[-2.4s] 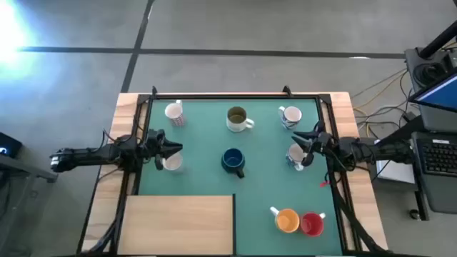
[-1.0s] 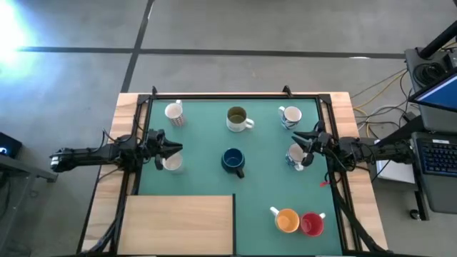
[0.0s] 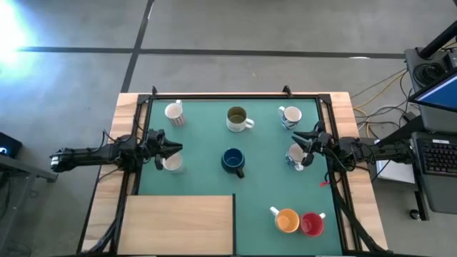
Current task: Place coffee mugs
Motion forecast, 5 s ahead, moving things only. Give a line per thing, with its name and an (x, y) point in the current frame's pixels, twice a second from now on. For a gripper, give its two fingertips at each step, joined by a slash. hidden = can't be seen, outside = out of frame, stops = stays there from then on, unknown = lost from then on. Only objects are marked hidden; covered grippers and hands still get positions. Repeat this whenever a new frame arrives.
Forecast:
robot's left gripper: (183, 146)/(183, 148) (183, 146)/(183, 148) (182, 140)/(182, 142) (177, 128)/(177, 129) (186, 131)/(187, 132) (181, 120)/(183, 121) (185, 118)/(188, 119) (177, 114)/(182, 116) (181, 118)/(185, 120) (188, 112)/(188, 112) (188, 119)/(188, 119)

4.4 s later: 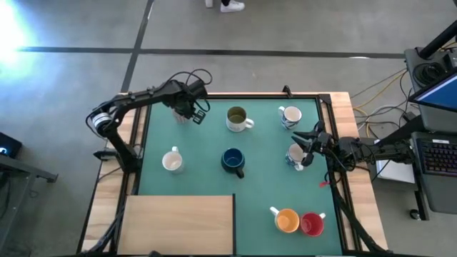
white mug with red and blue pattern: (179, 112) (181, 112) (177, 138) (166, 170) (152, 203) hidden hidden hidden hidden hidden hidden
robot's left gripper: (187, 114)/(188, 114) (188, 115)/(188, 115) (182, 145)/(182, 145) (169, 185)/(170, 185) (156, 214)/(156, 214) (149, 238)/(149, 238) (143, 238)/(144, 239) (143, 238)/(144, 238) (145, 237)/(146, 238) (142, 240)/(147, 242) (142, 241)/(148, 243)

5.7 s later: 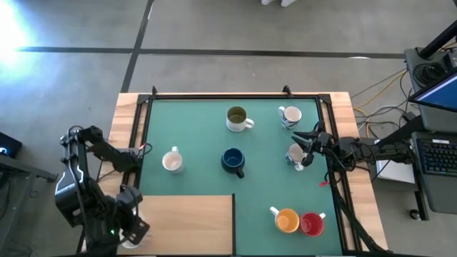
white mug with red and blue pattern: (134, 234) (134, 235) (134, 235) (132, 238) (131, 241) stops
robot's left gripper: (135, 225)/(140, 228) (131, 219)/(134, 224) (131, 223)/(132, 224) (124, 230)/(125, 230) (121, 235)/(121, 236) (120, 234)/(121, 235) (115, 234)/(115, 235) (117, 234)/(118, 236) (115, 236)/(118, 238) (125, 214)/(127, 216) (163, 167)/(166, 168)

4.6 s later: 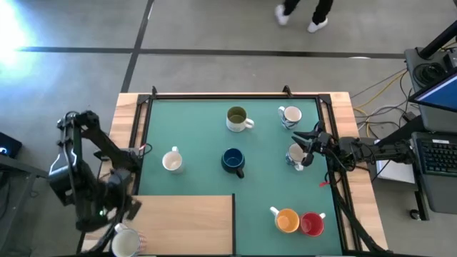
plain white mug: (173, 161) (173, 161) (173, 161) (173, 161) (173, 161) (173, 160) (174, 165) (174, 171) (167, 186) (155, 200) (145, 202)
robot's left gripper: (132, 205)/(135, 207) (168, 164)/(171, 165) (178, 155)/(185, 157) (180, 162)/(187, 165) (180, 163)/(184, 165) (183, 164)/(183, 164) (177, 157)/(177, 157) (181, 166)/(181, 166) (171, 187)/(171, 187) (159, 201)/(159, 202) (150, 200)/(151, 200)

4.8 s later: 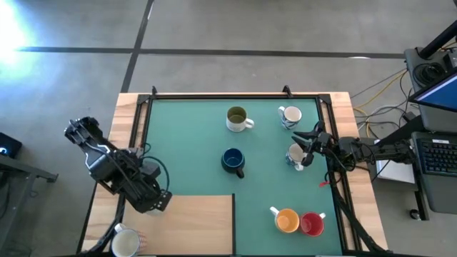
plain white mug: (149, 201) (139, 203) (135, 204) stops
robot's left gripper: (154, 201)/(154, 201) (144, 201)/(144, 201) (140, 202)/(140, 202) (139, 203)/(139, 203) (137, 202)/(140, 203) (138, 209)/(141, 210) (138, 216)/(142, 218) (136, 211)/(139, 213) (155, 193)/(158, 194) (174, 169)/(176, 172) (203, 171)/(204, 174)

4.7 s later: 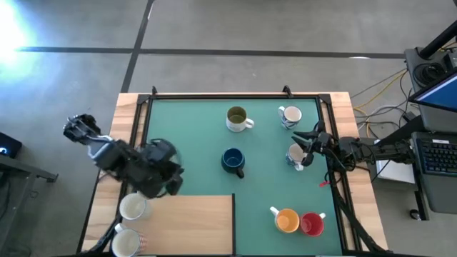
dark blue mug: (233, 161) (233, 161) (233, 161) (233, 161) (233, 161) (231, 159) (215, 157) (194, 183) (172, 209) (170, 223) (166, 230)
robot's left gripper: (182, 167)/(184, 170) (209, 165)/(210, 169) (226, 165)/(225, 168) (230, 164)/(229, 167) (230, 166)/(229, 169) (230, 168)/(230, 168) (205, 168)/(205, 168) (171, 196)/(171, 196) (158, 218)/(158, 219) (154, 233)/(154, 234) (151, 241)/(151, 242)

